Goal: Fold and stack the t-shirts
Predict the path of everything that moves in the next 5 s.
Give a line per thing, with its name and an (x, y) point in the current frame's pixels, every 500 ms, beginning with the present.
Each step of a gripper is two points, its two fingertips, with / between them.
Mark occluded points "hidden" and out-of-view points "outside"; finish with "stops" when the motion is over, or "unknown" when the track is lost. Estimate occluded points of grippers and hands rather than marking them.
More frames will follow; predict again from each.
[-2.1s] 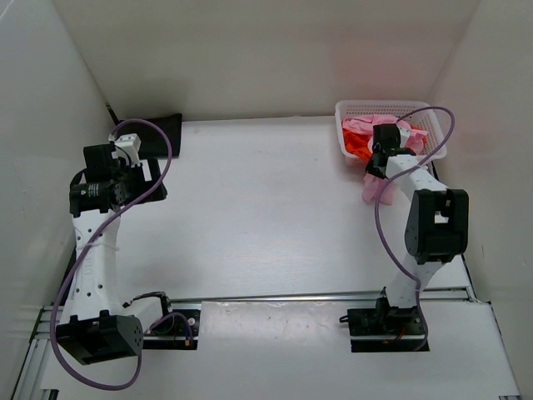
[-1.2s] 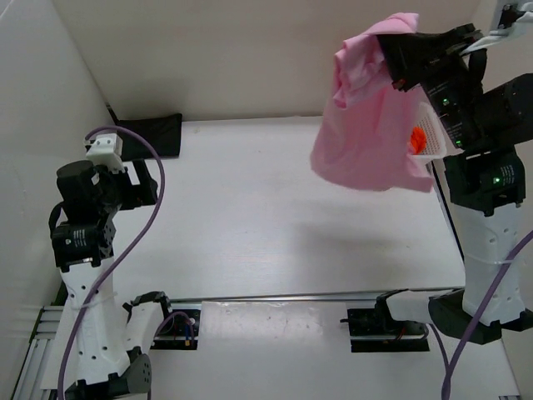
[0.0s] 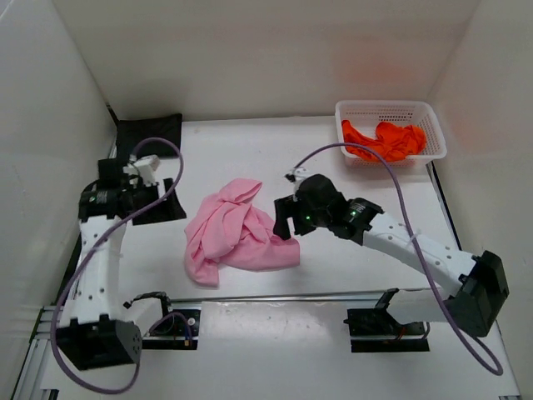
pink t-shirt: (236, 234) (236, 234) (237, 216) (246, 166) (260, 203) (259, 204) (257, 205) (254, 208) (251, 210) stops
robot's left gripper: (162, 218)/(186, 214) (199, 234)/(221, 243) (203, 236)/(203, 236) (176, 151)/(177, 151) (163, 252)/(188, 256) (156, 239)/(180, 240) (173, 246)/(188, 246) (174, 231)/(174, 231) (143, 182)/(165, 181) (157, 261)/(181, 263) (177, 274)/(177, 274)
robot's right gripper: (273, 231)/(294, 222) (282, 245)/(303, 243) (296, 231)/(296, 231) (343, 148)/(343, 148) (318, 267)/(337, 266) (328, 242)/(348, 248) (326, 234)/(340, 240) (326, 239)/(326, 239) (331, 256)/(331, 256) (332, 253)/(332, 253) (335, 253)/(335, 253)

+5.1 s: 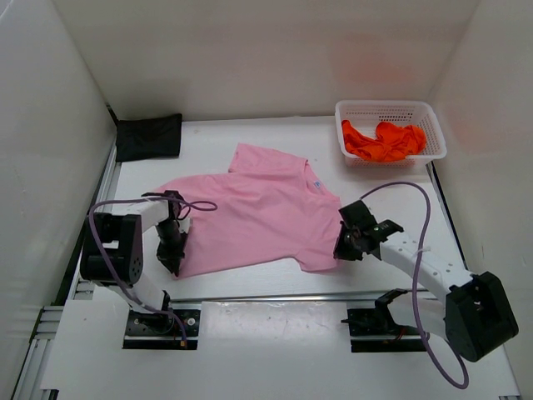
pink t-shirt: (252, 213) (256, 194) (261, 174) (263, 186) (262, 218) (262, 213) (263, 208) stops
robot's left gripper: (176, 274)/(176, 274) (163, 261)/(163, 261) (158, 126)/(158, 126) (171, 229)/(171, 229) (167, 270)/(167, 270) (170, 239)/(171, 239) (166, 236)/(168, 236) (148, 220)/(158, 218) (164, 228)/(176, 228) (150, 221)/(167, 218) (162, 249)/(179, 244)
robot's right gripper: (336, 255)/(336, 255) (337, 268)/(337, 268) (360, 111)/(360, 111) (332, 248)/(332, 248) (329, 274)/(329, 274) (335, 232)/(335, 232) (331, 217)/(331, 217) (327, 213)/(327, 213) (319, 205)/(335, 208) (341, 219)/(361, 225) (339, 240)/(352, 247)

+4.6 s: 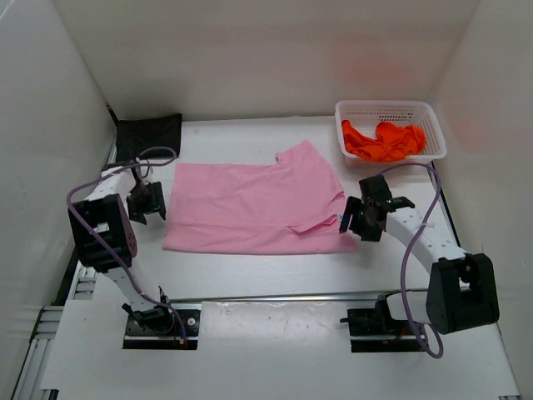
pink t-shirt: (263, 206) (263, 207) (262, 214) (263, 227) (264, 233) stops
robot's left gripper: (148, 223)/(165, 218) (165, 248)/(176, 245) (163, 254)/(163, 254) (141, 282)/(157, 279) (242, 205)/(254, 213) (291, 245)/(300, 255) (293, 255)/(293, 255) (281, 246)/(283, 247) (250, 210)/(265, 221) (155, 186)/(174, 185) (161, 192)/(178, 189)
robot's right gripper: (342, 231)/(361, 237) (338, 240)/(347, 246) (348, 254)/(348, 254) (345, 277)/(348, 280) (345, 278)/(349, 281) (346, 278)/(350, 281) (349, 278)/(350, 279) (351, 279)/(351, 279) (349, 267)/(364, 279) (314, 165)/(335, 170) (305, 160)/(321, 166)

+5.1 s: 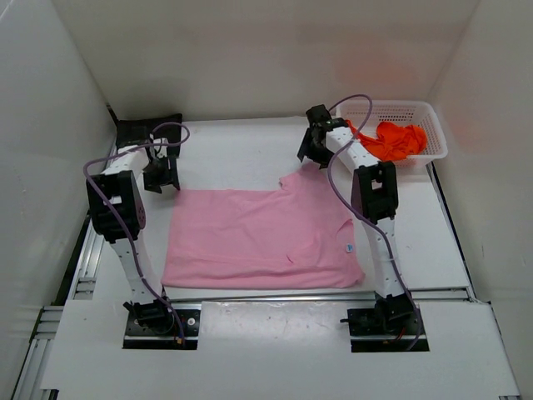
pink t-shirt: (265, 233) (264, 233) (264, 234) (263, 234) (263, 235) (262, 238) (260, 248) (262, 253) (257, 248) (259, 253) (261, 257)
robot's left gripper: (163, 192)/(179, 189) (170, 188)/(186, 185) (187, 191)/(187, 191) (172, 192)/(183, 191) (172, 196)/(184, 194) (179, 205)/(179, 205) (168, 208)/(168, 208) (170, 244)/(170, 244) (170, 191)/(170, 191) (164, 229)/(164, 229) (164, 248)/(167, 249)
robot's right gripper: (304, 161)/(320, 167) (308, 168)/(308, 168) (308, 170)/(308, 170) (305, 168)/(305, 168) (300, 173)/(300, 173) (309, 188)/(309, 188) (334, 236)/(334, 236) (334, 243)/(334, 243) (327, 206)/(327, 206) (331, 228)/(331, 228) (332, 244)/(332, 244)

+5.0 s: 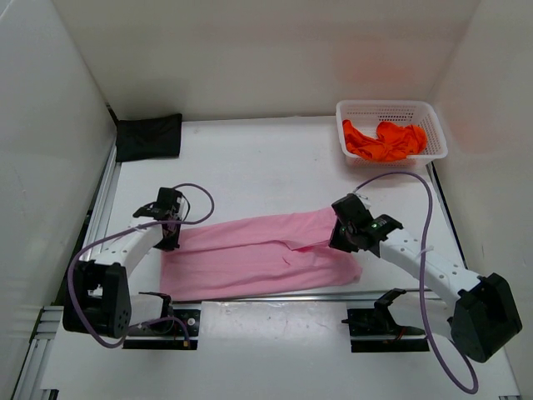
robot's left gripper: (165, 248)/(166, 248) (162, 223)/(182, 227) (266, 218)/(275, 227) (285, 234)/(295, 247) (286, 231)/(294, 241) (289, 228)/(295, 236) (291, 230)/(291, 230) (284, 228)/(284, 228) (274, 242)/(274, 242) (270, 248)/(273, 252) (252, 229)/(256, 233)
robot's right gripper: (332, 244)/(332, 244) (331, 245)/(331, 245) (326, 220)/(326, 220) (326, 222)/(326, 222) (325, 223)/(325, 223) (325, 223)/(325, 223) (325, 222)/(325, 222) (324, 219)/(324, 219) (326, 246)/(326, 246) (332, 247)/(336, 248) (329, 225)/(329, 225)

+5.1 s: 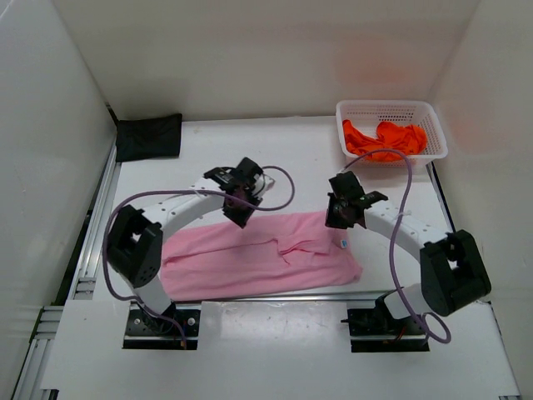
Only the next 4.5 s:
pink t-shirt: (260, 257) (260, 257) (260, 257) (260, 257) (260, 255) (260, 250) (257, 247) (252, 238) (244, 226) (240, 225)
robot's left gripper: (239, 224)/(244, 227) (208, 225)/(213, 227) (208, 225)/(213, 227) (169, 220)/(181, 223) (146, 238)/(158, 239) (140, 235)/(153, 232) (160, 243)/(176, 240) (161, 248)/(162, 248) (162, 252)/(166, 251) (162, 252)/(166, 251)
robot's right gripper: (329, 224)/(329, 224) (321, 245)/(321, 245) (322, 258)/(322, 258) (324, 228)/(337, 230) (329, 222)/(339, 224) (323, 206)/(324, 206) (318, 201)/(319, 202) (306, 183)/(306, 183) (290, 153)/(301, 155) (311, 201)/(321, 206)

